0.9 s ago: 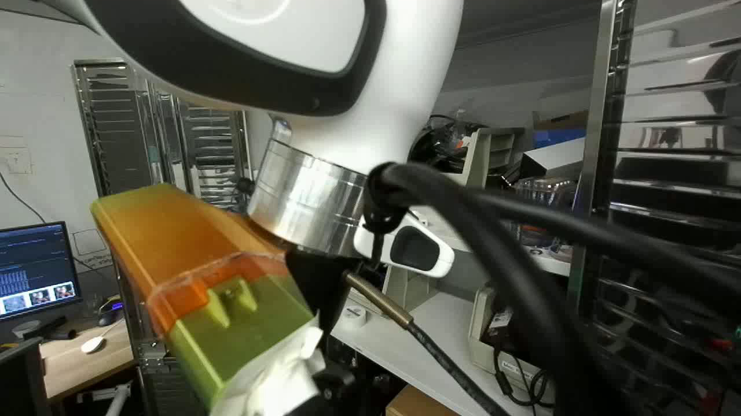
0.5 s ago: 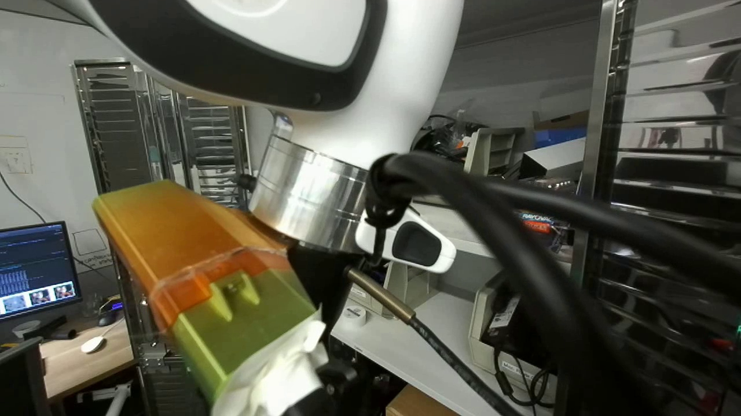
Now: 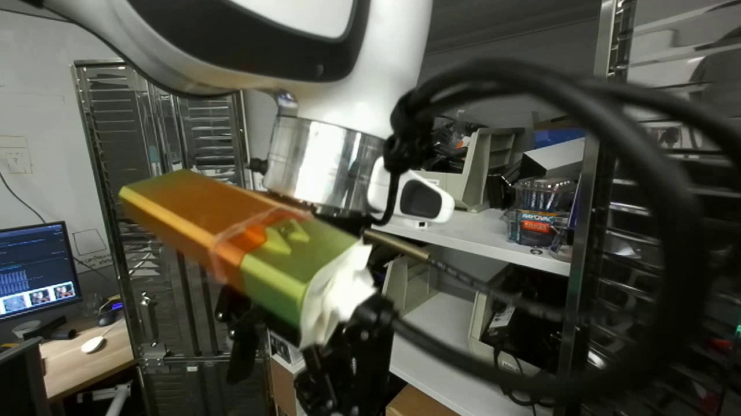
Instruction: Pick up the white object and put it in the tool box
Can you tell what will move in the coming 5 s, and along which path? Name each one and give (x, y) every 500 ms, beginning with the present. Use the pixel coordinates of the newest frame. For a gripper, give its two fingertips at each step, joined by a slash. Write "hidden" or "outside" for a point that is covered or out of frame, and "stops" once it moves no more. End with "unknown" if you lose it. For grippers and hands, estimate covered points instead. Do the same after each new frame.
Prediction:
small white adapter: (417, 220) (417, 220) (417, 220) (417, 220) (417, 220) (417, 220) (417, 220) (416, 219) (413, 219) (403, 221) (386, 223)
gripper: outside/(241, 388) (401, 284)/(324, 283) (452, 212)/(395, 229) (446, 212)/(401, 223) (440, 216)/(399, 222) (435, 221)/(396, 227) (429, 223)/(401, 229) (420, 224)/(408, 227) (428, 220)/(415, 222) (409, 230)/(394, 231) (397, 229)/(382, 229)

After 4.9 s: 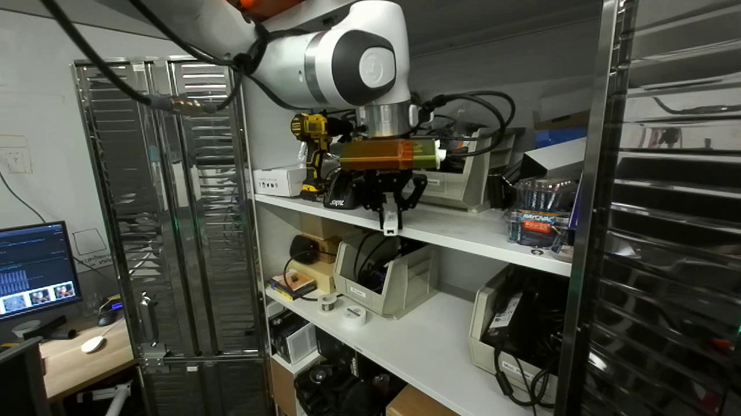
small white adapter: (390, 223) (362, 220) hidden (430, 116) (459, 99) (451, 99) hidden hidden hidden hidden hidden
gripper: (400, 228)/(385, 228) (373, 223)/(359, 221) (385, 180)/(372, 177) (437, 140)/(425, 137) (466, 115)/(454, 114) (454, 113)/(440, 112) (464, 112)/(431, 111) (448, 141)/(416, 139) (445, 177)/(409, 174) (391, 234)/(347, 223) (234, 297)/(187, 260)

